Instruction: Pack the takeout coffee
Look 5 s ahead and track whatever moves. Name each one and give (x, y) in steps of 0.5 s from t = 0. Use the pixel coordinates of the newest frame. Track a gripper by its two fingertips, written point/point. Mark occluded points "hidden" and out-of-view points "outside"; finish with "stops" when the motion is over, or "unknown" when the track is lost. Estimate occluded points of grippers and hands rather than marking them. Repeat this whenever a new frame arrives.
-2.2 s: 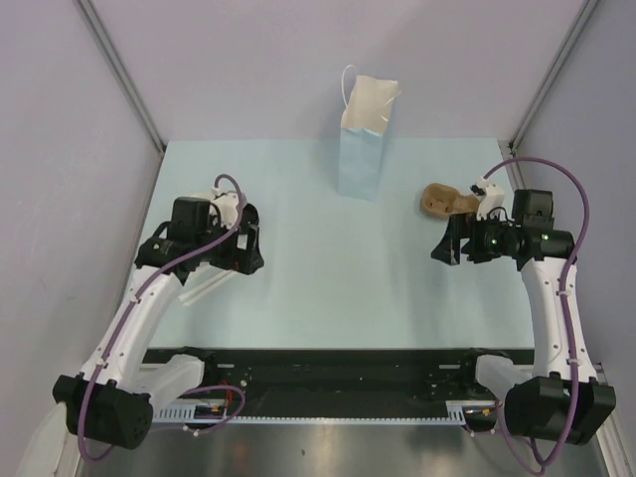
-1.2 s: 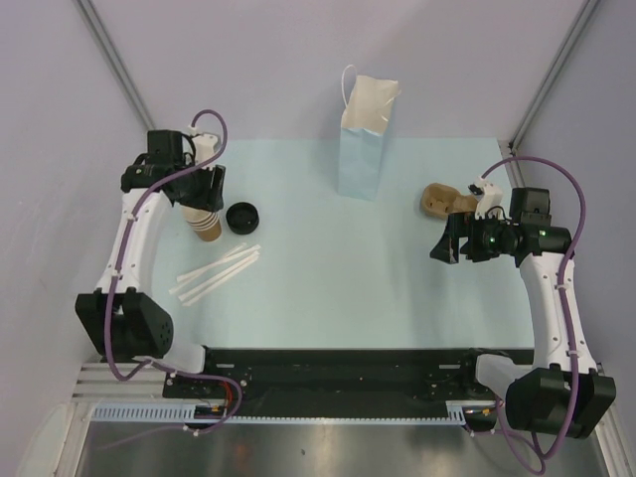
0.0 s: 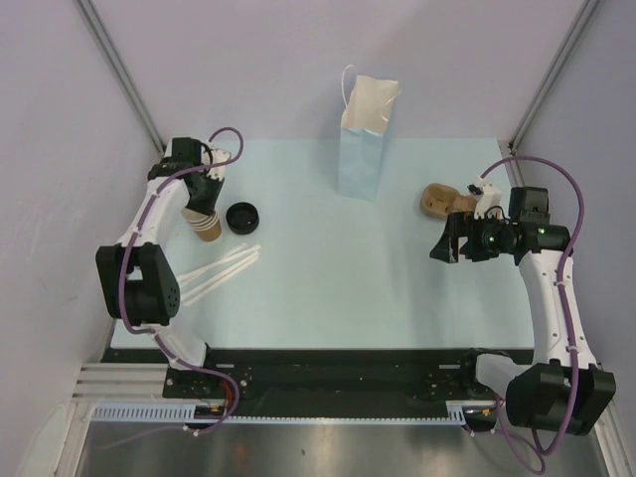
brown paper cup: (202, 217) (198, 218) (194, 208) hidden hidden hidden hidden (335, 271) stops
robot's left gripper: (206, 212)/(211, 214) (207, 213)/(207, 213) (199, 208)/(199, 208) (197, 194)/(197, 194) (253, 195)/(253, 195) (333, 275)/(333, 275) (342, 284)/(342, 284) (340, 276)/(343, 298) (284, 186)/(302, 208) (249, 214)/(259, 219) (250, 221)/(259, 225)

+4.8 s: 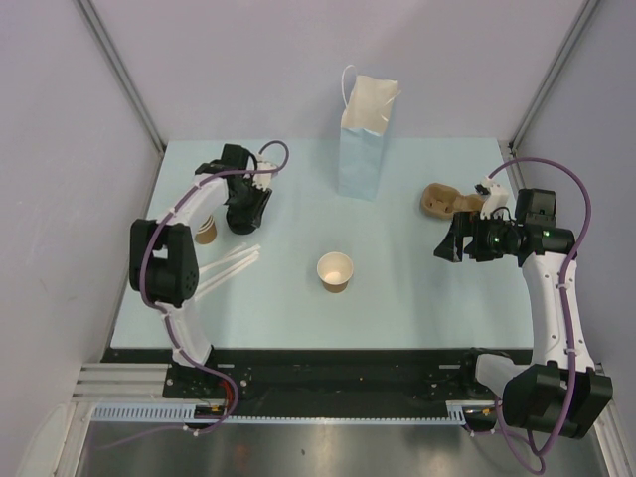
robot's left gripper: (250, 221)/(259, 225) (252, 218)/(259, 222) (253, 220)/(258, 222) (255, 220)/(255, 220) (254, 219)/(254, 219) (252, 221)/(252, 221) (252, 218)/(252, 218) (250, 219)/(251, 220) (250, 214)/(252, 216) (250, 215)/(253, 219) (245, 205)/(255, 208)

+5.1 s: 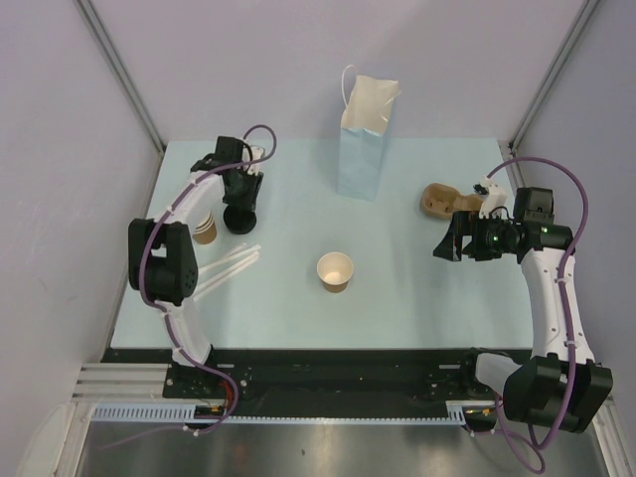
black cup lid: (240, 217) (240, 217) (240, 217) (238, 214) (236, 210) (245, 186) (265, 199) (285, 230) (293, 224) (292, 203) (284, 196)
robot's left gripper: (244, 206)/(255, 209) (247, 211)/(258, 212) (247, 212)/(257, 213) (251, 215)/(254, 215) (251, 211)/(251, 211) (261, 191)/(261, 191) (282, 208)/(282, 208) (286, 265)/(286, 265) (288, 250)/(288, 250) (294, 225)/(294, 225) (282, 220)/(282, 220)
robot's right gripper: (435, 252)/(462, 250) (435, 252)/(462, 250) (435, 251)/(462, 250) (435, 251)/(462, 250) (435, 252)/(462, 250) (435, 252)/(462, 248) (425, 222)/(446, 206) (384, 227)/(397, 185) (347, 217)/(354, 196) (327, 202)/(328, 196) (301, 192)/(300, 192)

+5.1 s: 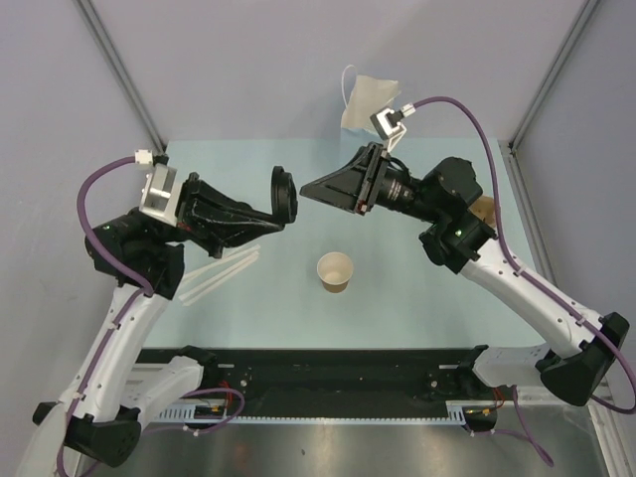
black cup lid: (283, 196) (282, 193) (281, 191) (282, 188) (281, 187) (280, 187) (280, 187) (285, 185) (296, 180) (325, 213) (339, 257)
robot's left gripper: (281, 221)/(281, 221) (279, 219)/(279, 219) (280, 216)/(280, 216) (280, 214)/(280, 214) (279, 213)/(279, 213) (278, 213)/(278, 213) (279, 215)/(279, 215) (281, 204)/(280, 220) (274, 181)/(286, 217) (249, 189)/(275, 196) (251, 206)/(276, 210)
robot's right gripper: (301, 188)/(300, 188) (300, 183)/(299, 183) (295, 195)/(294, 195) (296, 195)/(295, 195) (294, 197)/(294, 197) (292, 198)/(291, 198) (290, 196)/(290, 196) (294, 190)/(294, 190) (309, 181)/(309, 181) (346, 207)/(346, 207) (351, 248)/(351, 248)

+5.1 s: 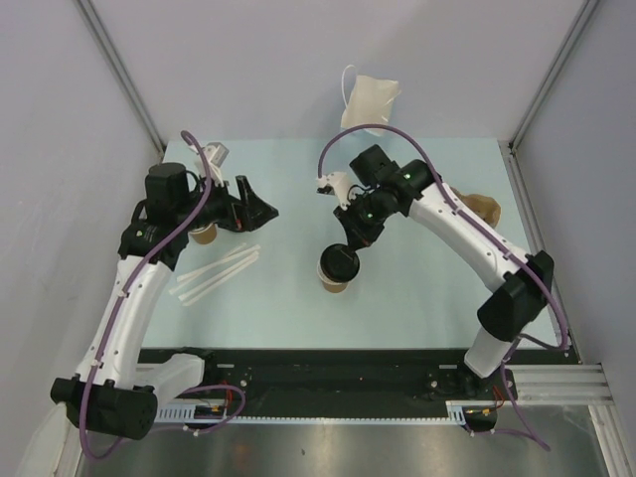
robot's left gripper: (251, 207)/(276, 211) (252, 212)/(277, 214) (250, 212)/(275, 213) (249, 212)/(275, 213) (249, 212)/(275, 213) (250, 212)/(275, 213) (250, 212)/(275, 213) (250, 212)/(275, 213) (253, 212)/(277, 213) (258, 201)/(278, 213) (320, 260)/(328, 266)
robot's right gripper: (352, 248)/(352, 248) (350, 244)/(350, 244) (342, 248)/(342, 248) (343, 251)/(343, 251) (344, 253)/(344, 253) (343, 253)/(343, 253) (341, 253)/(341, 253) (339, 256)/(341, 253) (331, 251)/(337, 241) (354, 231)/(366, 218) (340, 264)/(348, 264)

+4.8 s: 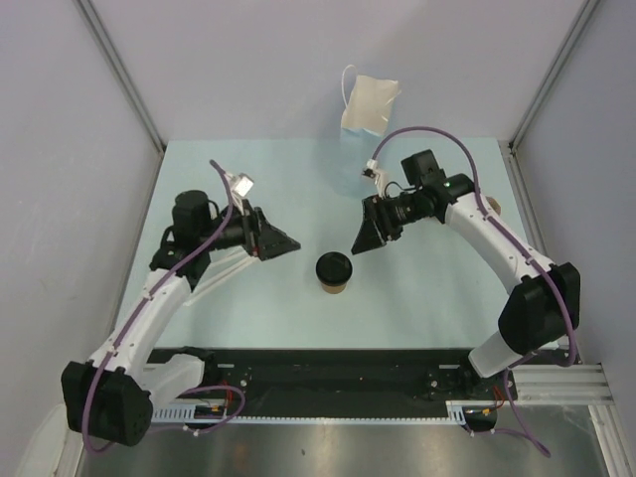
robot's left gripper: (288, 236)/(300, 244) (333, 272)/(340, 276) (338, 274)/(340, 274) (336, 277)/(336, 277) (330, 272)/(330, 272) stops
robot's right gripper: (352, 251)/(360, 246) (334, 267)/(341, 267) (334, 267)/(337, 268) stops

